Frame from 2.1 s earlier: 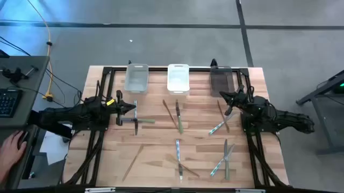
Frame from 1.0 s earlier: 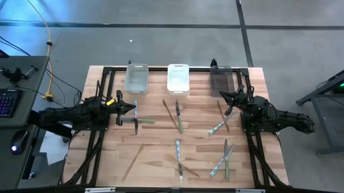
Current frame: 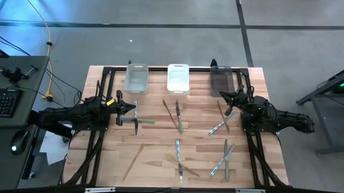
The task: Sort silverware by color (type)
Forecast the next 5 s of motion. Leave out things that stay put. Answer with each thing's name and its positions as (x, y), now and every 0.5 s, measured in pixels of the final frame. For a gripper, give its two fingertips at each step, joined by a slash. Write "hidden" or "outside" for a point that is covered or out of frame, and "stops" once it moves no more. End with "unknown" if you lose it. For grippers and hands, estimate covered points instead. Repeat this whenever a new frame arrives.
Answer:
robot's right gripper: (220, 92)/(220, 92) (220, 92)/(220, 92) (223, 89)/(223, 89) (213, 96)/(213, 96) (201, 102)/(201, 102) (200, 116)/(201, 113) (215, 135)/(215, 129) (215, 130)/(215, 125) (211, 127)/(211, 123) (206, 123)/(206, 123) (183, 94)/(183, 93)

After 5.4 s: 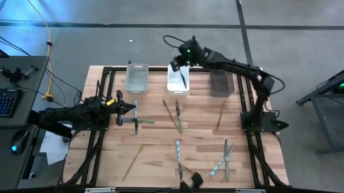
robot's left gripper: (136, 107)/(136, 107) (136, 106)/(136, 107) (136, 106)/(136, 107) (136, 107)/(136, 107) (136, 106)/(136, 107) (136, 105)/(136, 105) (136, 105)/(136, 106) (141, 108)/(141, 109) (146, 117)/(146, 119) (145, 118)/(145, 122) (143, 120)/(143, 123)
robot's right gripper: (174, 60)/(175, 59) (172, 64)/(172, 64) (169, 65)/(171, 64) (166, 63)/(166, 63) (169, 71)/(169, 71) (180, 84)/(180, 84) (181, 89)/(181, 89) stops

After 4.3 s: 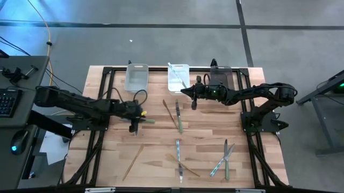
robot's right gripper: (181, 91)/(181, 91) (181, 91)/(181, 91) (181, 91)/(181, 91) (181, 92)/(181, 92) (183, 96)/(183, 96) (182, 96)/(182, 96) (182, 96)/(182, 96) (182, 96)/(183, 96) (182, 96)/(183, 96) (183, 97)/(183, 96) (182, 105)/(182, 103)

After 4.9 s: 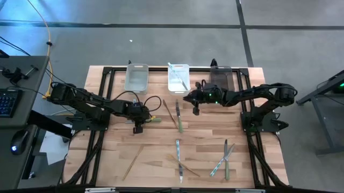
green-handled knife: (143, 121) (145, 121) (146, 121) (148, 121) (149, 121) (149, 121) (149, 121) (147, 121) (155, 113) (162, 105) (175, 99)
robot's left gripper: (145, 121)/(145, 122) (147, 121)/(147, 122) (149, 122)/(149, 122) (150, 122)/(150, 122) (152, 121)/(152, 121) (152, 120)/(152, 120) (153, 120)/(153, 120) (151, 115)/(151, 115) (145, 112)/(145, 112) (141, 112)/(141, 112) (139, 110)/(139, 110)
robot's right gripper: (183, 100)/(183, 100) (173, 117)/(173, 111) (164, 122)/(165, 116) (163, 123)/(164, 118) (164, 123)/(165, 119) (163, 124)/(163, 120) (161, 125)/(161, 121) (163, 122)/(163, 121) (164, 122)/(164, 120) (166, 116)/(166, 115) (196, 93)/(197, 93)

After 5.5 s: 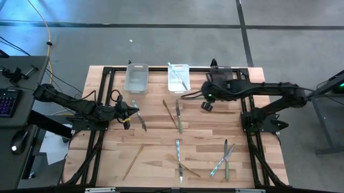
green-handled knife: (198, 98) (195, 98) (195, 98) (195, 99) (196, 103) (209, 91) (223, 80) (222, 81) (223, 82) (225, 81) (225, 80)
robot's right gripper: (205, 94)/(205, 93) (198, 100)/(198, 95) (197, 100)/(197, 96) (197, 99)/(197, 99) (197, 104)/(197, 103) (206, 102)/(206, 101) (223, 81)/(223, 81) (222, 83)/(223, 83) (224, 85)/(224, 85) (226, 83)/(227, 83) (226, 82)/(226, 82)

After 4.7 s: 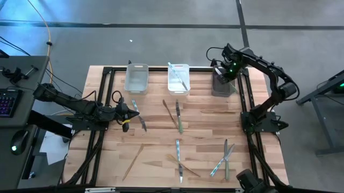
robot's left gripper: (139, 113)/(139, 113) (139, 113)/(139, 113) (139, 114)/(139, 114) (141, 116)/(141, 116) (146, 118)/(146, 118) (154, 121)/(154, 121) (160, 120)/(160, 120) (170, 122)/(169, 124) (174, 118)/(173, 121) (172, 114)/(170, 118) (171, 113)/(169, 116)
robot's right gripper: (227, 82)/(228, 82) (225, 82)/(225, 82) (223, 80)/(225, 79) (216, 70)/(217, 70) (203, 85)/(203, 85) (200, 96)/(200, 96) (196, 103)/(196, 103) (191, 106)/(191, 106) stops

